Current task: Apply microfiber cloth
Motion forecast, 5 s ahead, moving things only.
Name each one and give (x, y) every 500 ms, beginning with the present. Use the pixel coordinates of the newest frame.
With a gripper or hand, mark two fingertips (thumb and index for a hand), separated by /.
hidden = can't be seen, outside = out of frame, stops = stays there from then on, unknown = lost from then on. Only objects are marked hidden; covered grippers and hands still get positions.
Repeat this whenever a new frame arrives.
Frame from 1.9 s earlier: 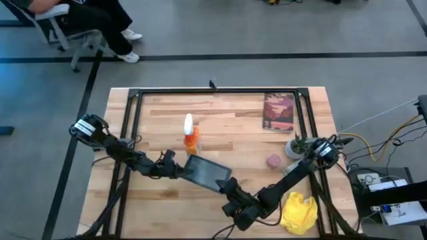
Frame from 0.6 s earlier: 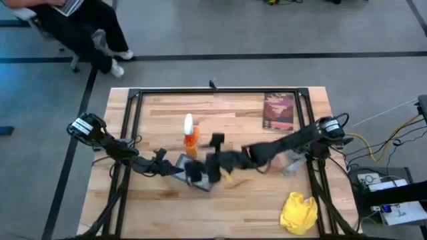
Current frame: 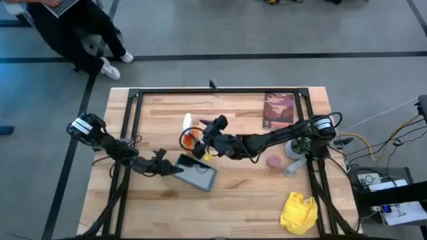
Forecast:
tablet with teal case: (195, 173) (195, 172) (195, 172) (195, 172) (195, 173) (195, 172) (195, 171) (195, 170) (195, 171) (195, 171) (196, 162)
orange spray bottle: (191, 136) (194, 132) (197, 128) (199, 125) (199, 125) (199, 125) (200, 123) (202, 121) (206, 126) (211, 133) (215, 146)
left gripper: (184, 170)/(183, 172) (184, 170)/(183, 172) (184, 170)/(182, 172) (183, 170)/(182, 172) (184, 170)/(182, 172) (184, 170)/(183, 172) (184, 169)/(183, 171) (184, 168)/(183, 171) (184, 169)/(183, 171) (184, 170)/(183, 172) (185, 161)/(184, 164)
right gripper: (189, 135)/(199, 120) (189, 134)/(200, 117) (188, 132)/(200, 114) (187, 133)/(201, 112) (198, 125)/(209, 116) (189, 126)/(204, 120) (190, 124)/(204, 117) (190, 122)/(204, 115) (198, 132)/(207, 120) (207, 144)/(210, 126) (214, 157)/(213, 138)

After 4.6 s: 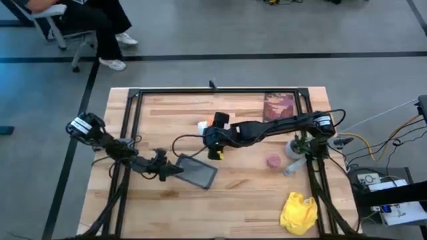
tablet with teal case: (195, 171) (196, 159) (198, 147) (197, 144) (192, 154) (190, 156) (193, 147) (195, 137) stops
orange spray bottle: (211, 134) (215, 149) (219, 164) (221, 172) (219, 170) (218, 167) (217, 164) stops
left gripper: (184, 170)/(183, 172) (185, 159)/(184, 161) (186, 148)/(185, 151) (186, 145)/(186, 147) (183, 154)/(184, 153) (182, 155)/(184, 153) (184, 146)/(186, 144) (186, 138)/(188, 136) stops
right gripper: (209, 146)/(211, 127) (215, 160)/(213, 141) (221, 174)/(216, 155) (222, 182)/(217, 164) (218, 181)/(215, 163) (216, 178)/(215, 161) (219, 174)/(217, 156) (223, 169)/(219, 152) (230, 169)/(228, 148) (236, 171)/(240, 147) (236, 171)/(233, 139)

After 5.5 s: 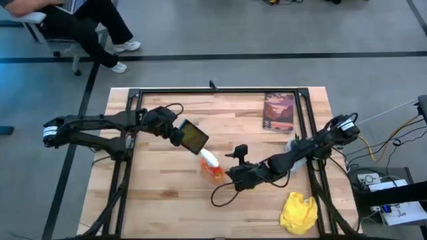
tablet with teal case: (192, 137) (192, 132) (191, 128) stops
left gripper: (183, 137)/(185, 135) (183, 132)/(185, 130) (180, 128)/(182, 126) (179, 127)/(180, 125) (180, 128)/(181, 125) (180, 130)/(181, 127) (181, 128)/(183, 125) stops
right gripper: (230, 179)/(225, 155) (225, 180)/(222, 152) (218, 168)/(212, 148) (214, 166)/(205, 146) (211, 169)/(202, 148) (207, 170)/(199, 148) (207, 172)/(199, 149) (207, 173)/(199, 152) (206, 172)/(198, 152) (204, 171)/(198, 151) (204, 170)/(197, 150)
hand on the right: (63, 1)/(64, 3) (59, 2)/(58, 7) (57, 1)/(57, 5) outside outside outside outside (57, 1)/(57, 5) (66, 2)/(66, 9) (72, 1)/(73, 6) (86, 1)/(88, 6)

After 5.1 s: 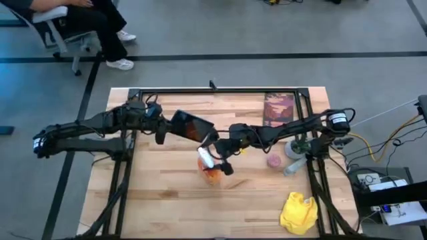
hand on the right: (89, 1)/(92, 6) (87, 7)/(84, 11) (80, 7)/(77, 11) (73, 8)/(69, 11) (75, 7)/(69, 9) (79, 2)/(74, 5) (75, 5)/(70, 9) (65, 13)/(59, 16) (62, 14)/(55, 16) (69, 12)/(62, 14) outside

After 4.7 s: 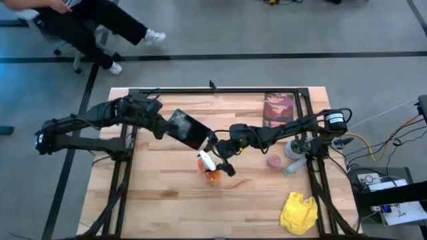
tablet with teal case: (189, 129) (188, 129) (188, 128) (186, 127) (178, 127) (172, 127) (172, 123) (171, 123) (170, 117) (173, 114) (176, 111)
left gripper: (178, 127)/(177, 129) (177, 127)/(177, 127) (176, 126)/(177, 125) (174, 126)/(175, 124) (167, 126)/(168, 124) (161, 126)/(162, 124) (161, 123)/(162, 121) (159, 123)/(161, 121) (160, 117)/(159, 119) (165, 119)/(165, 119) (169, 120)/(171, 119)
hand on the right: (71, 11)/(64, 13) outside outside outside outside (72, 11)/(65, 13) (63, 15)/(57, 17) (72, 10)/(65, 13) (83, 1)/(78, 4) outside outside

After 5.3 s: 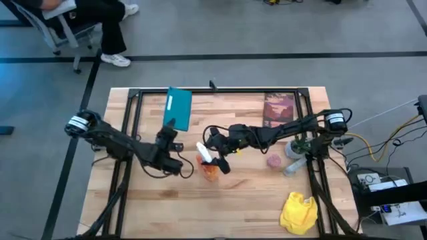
tablet with teal case: (177, 109) (183, 115) (185, 117) (185, 117) (185, 117) (185, 117) (185, 117) (185, 117) (183, 114) (183, 113) (182, 111)
orange spray bottle: (207, 162) (207, 161) (207, 159) (206, 155) (206, 153) (206, 153) (206, 153) (206, 153) (205, 155) stops
left gripper: (172, 121)/(174, 119) (176, 126)/(178, 123) (178, 128)/(180, 125) (178, 128)/(180, 125) (178, 128)/(180, 125) (179, 128)/(181, 125) (179, 127)/(181, 125) (179, 127)/(181, 124) (177, 126)/(179, 123) stops
right gripper: (201, 163)/(199, 150) (201, 163)/(200, 149) (202, 164)/(200, 148) (202, 162)/(199, 145) (203, 158)/(199, 141) (205, 155)/(200, 137) (208, 153)/(201, 134) (205, 154)/(198, 135) (202, 157)/(193, 139) stops

